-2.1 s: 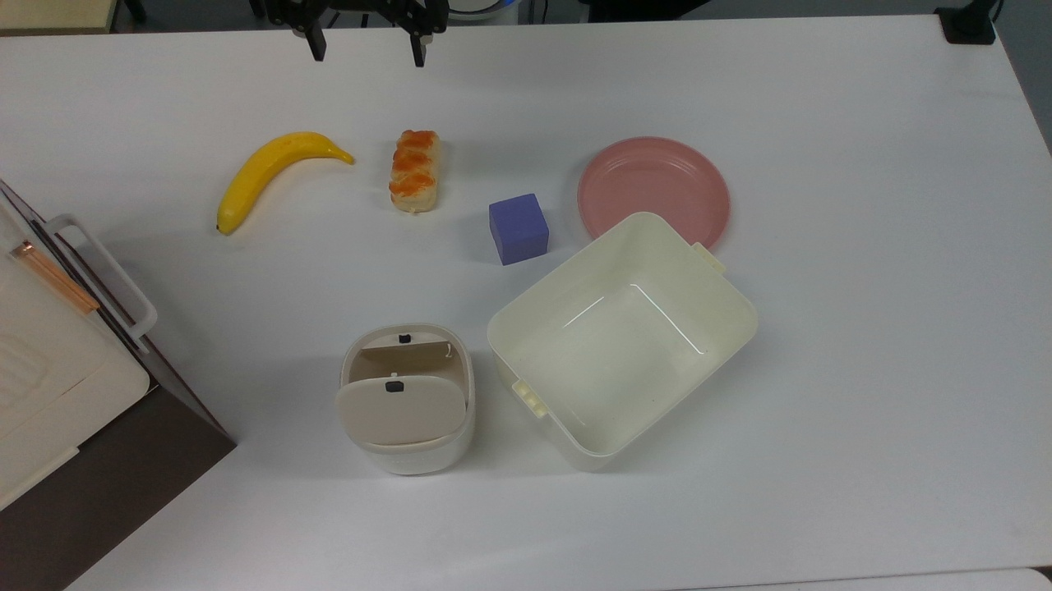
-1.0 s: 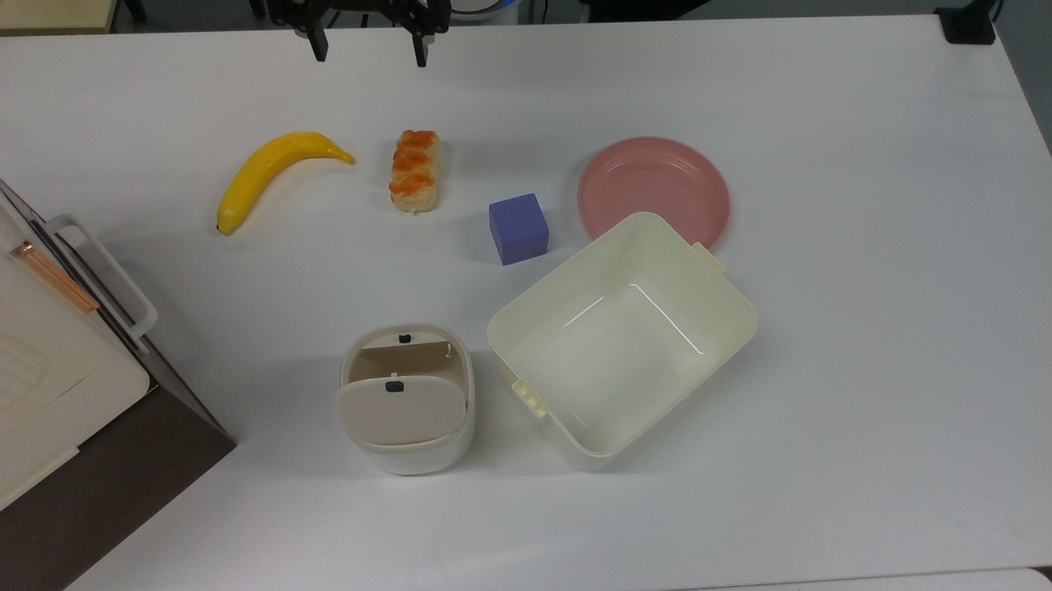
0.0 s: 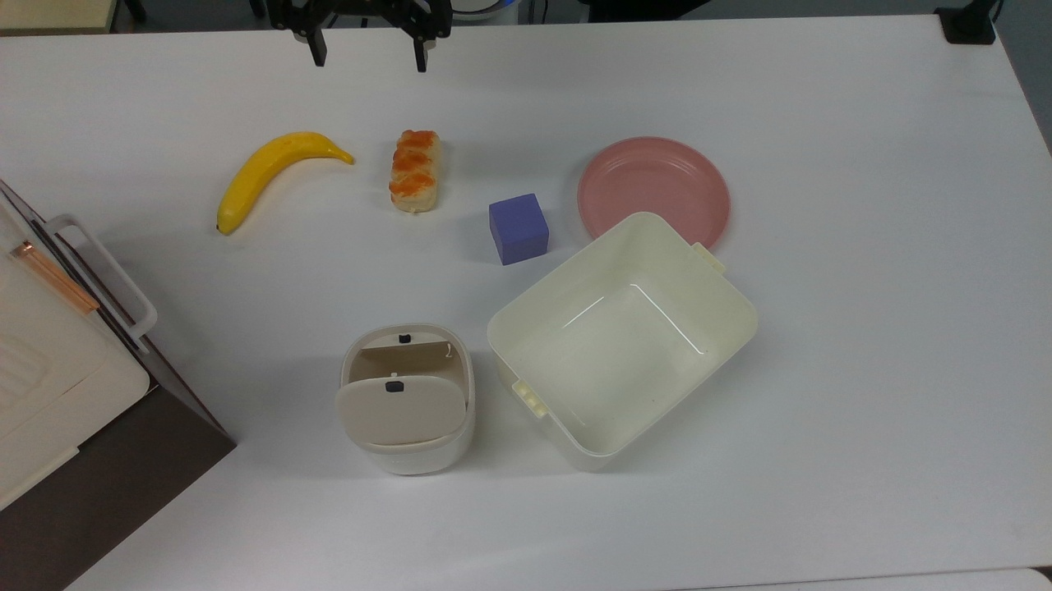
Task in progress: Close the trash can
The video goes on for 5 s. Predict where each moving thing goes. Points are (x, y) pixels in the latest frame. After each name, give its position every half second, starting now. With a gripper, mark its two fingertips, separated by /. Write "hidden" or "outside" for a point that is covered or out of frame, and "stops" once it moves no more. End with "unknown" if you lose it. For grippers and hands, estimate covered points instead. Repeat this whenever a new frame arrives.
gripper: (328, 60)/(420, 65) (327, 61)/(419, 65) (355, 93)/(387, 92) (365, 180)/(366, 180) (321, 267)/(322, 268) (296, 335)/(296, 335) (383, 384)/(383, 385) (373, 401)/(373, 402) (380, 400)/(381, 401) (392, 369)/(393, 369) (397, 362)/(398, 362)

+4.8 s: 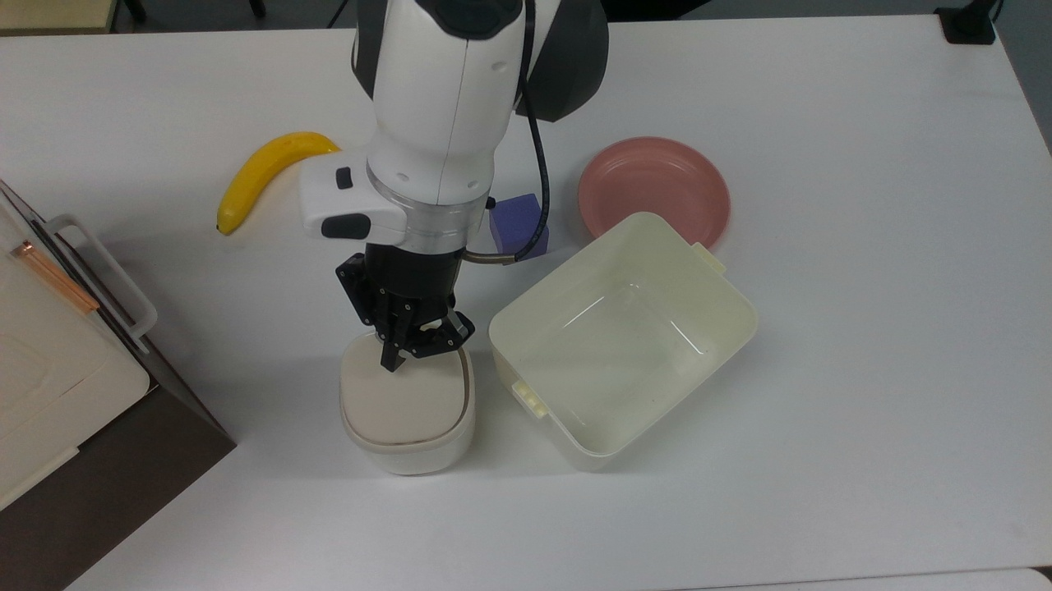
gripper: (394, 362)/(394, 363) (400, 359)/(401, 360) (401, 353)/(402, 354) (401, 343)/(401, 343) (403, 341)/(403, 341) (400, 337)/(401, 338) (351, 327)/(352, 327) (304, 231)/(305, 231) (281, 109)/(291, 109) (239, 106)/(302, 106) (214, 91)/(312, 97)

